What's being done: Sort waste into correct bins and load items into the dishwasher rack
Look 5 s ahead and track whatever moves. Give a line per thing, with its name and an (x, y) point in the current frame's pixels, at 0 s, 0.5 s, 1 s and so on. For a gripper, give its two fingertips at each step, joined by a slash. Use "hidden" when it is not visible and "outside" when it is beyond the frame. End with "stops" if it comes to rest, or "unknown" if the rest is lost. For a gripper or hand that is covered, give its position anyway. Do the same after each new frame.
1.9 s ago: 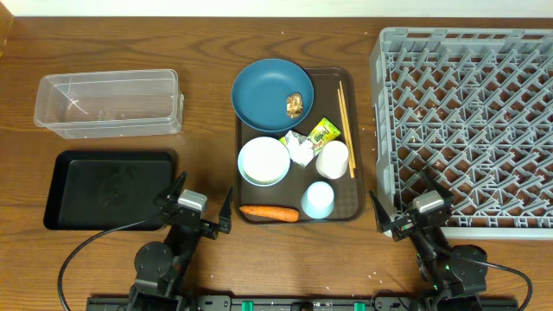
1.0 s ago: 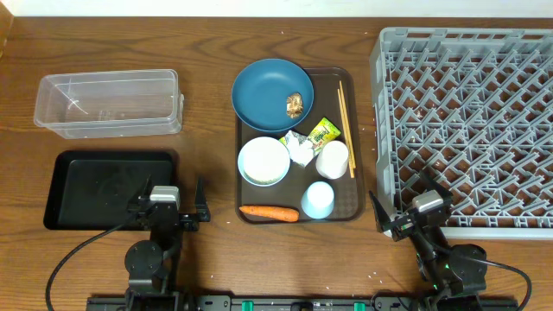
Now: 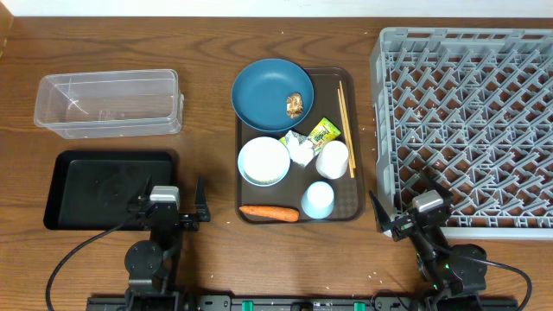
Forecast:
left gripper: (149, 177)/(200, 177) (149, 177)/(200, 177) (149, 177)/(200, 177) (149, 177)/(200, 177) (149, 176)/(200, 175) (149, 177)/(200, 177) (164, 172)/(213, 175) (171, 178)/(218, 182) (164, 174)/(212, 179) (162, 175)/(212, 175) (175, 179)/(221, 185)

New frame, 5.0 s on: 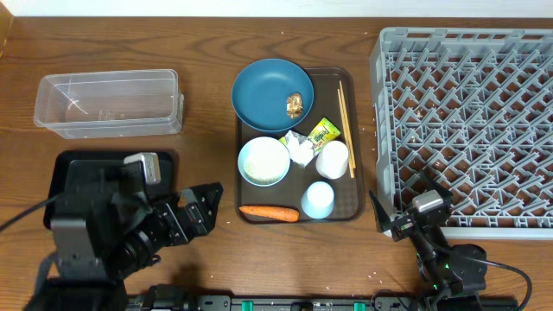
left gripper: (175, 179)/(221, 185) (160, 175)/(200, 181) (171, 163)/(211, 173) (203, 159)/(232, 171) (236, 149)/(254, 166) (261, 142)/(276, 159) (282, 144)/(298, 157) (284, 149)/(306, 160) (280, 153)/(301, 163) (279, 157)/(299, 166) (279, 157)/(298, 166)

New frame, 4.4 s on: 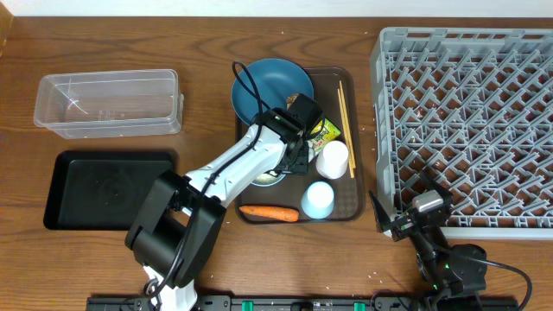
left gripper: (279, 156)/(300, 166) (279, 157)/(298, 166) (279, 158)/(296, 166) (278, 159)/(295, 167) (277, 158)/(295, 166) (276, 156)/(295, 165) (276, 158)/(296, 167) (277, 162)/(296, 171) (277, 164)/(296, 172) (279, 165)/(290, 170) (278, 166)/(284, 168)

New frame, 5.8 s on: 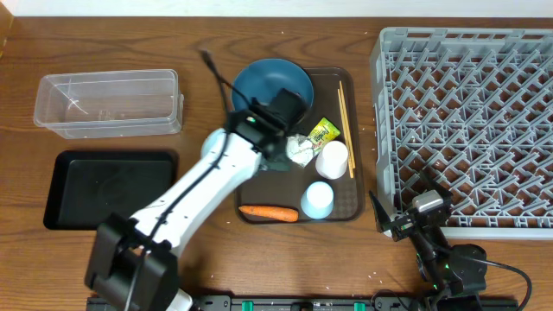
light blue bowl: (227, 153) (156, 156) (108, 165) (100, 174) (111, 170) (109, 164) (104, 159) (98, 154) (105, 160) (114, 161) (118, 164)
white rice: hidden (158, 158) (108, 165) (97, 177) (107, 178) (110, 182) (110, 188) (110, 194) (111, 195) stops
left gripper: (250, 154)/(256, 156) (177, 143)/(183, 141) (112, 145)/(116, 139) (97, 156)/(104, 150) (103, 156)/(111, 149) (99, 154)/(107, 146) (91, 152)/(98, 144) (83, 150)/(90, 142) (87, 156)/(94, 147) (93, 159)/(100, 149) (95, 161)/(101, 151)

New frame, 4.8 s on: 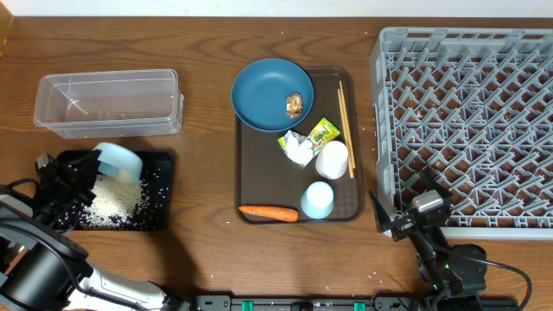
left gripper: (95, 160)/(101, 150) (94, 162)/(100, 153) (92, 162)/(98, 152) (91, 160)/(97, 150) (92, 160)/(98, 151) (94, 160)/(100, 151) (93, 158)/(99, 149) (96, 154)/(102, 145) (114, 151)/(120, 142) (124, 160)/(131, 152) (121, 161)/(127, 155)

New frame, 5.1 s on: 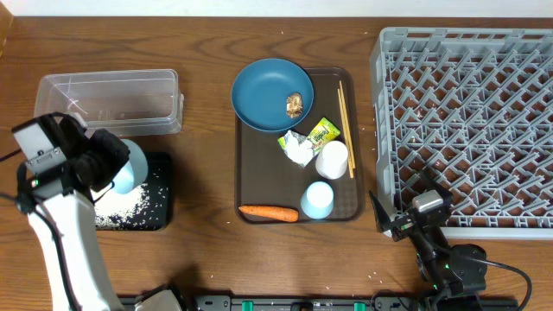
light blue bowl: (119, 166) (102, 164) (100, 171) (102, 180) stops
left gripper: (120, 158)/(126, 151) (85, 154)/(92, 145) (77, 152)/(75, 139) (75, 149)/(62, 132) (99, 164)/(115, 127) (105, 173)/(120, 150) (109, 182)/(127, 163) (107, 180)/(126, 162) (105, 172)/(122, 156) (115, 181)/(138, 163) (119, 185)/(145, 168)

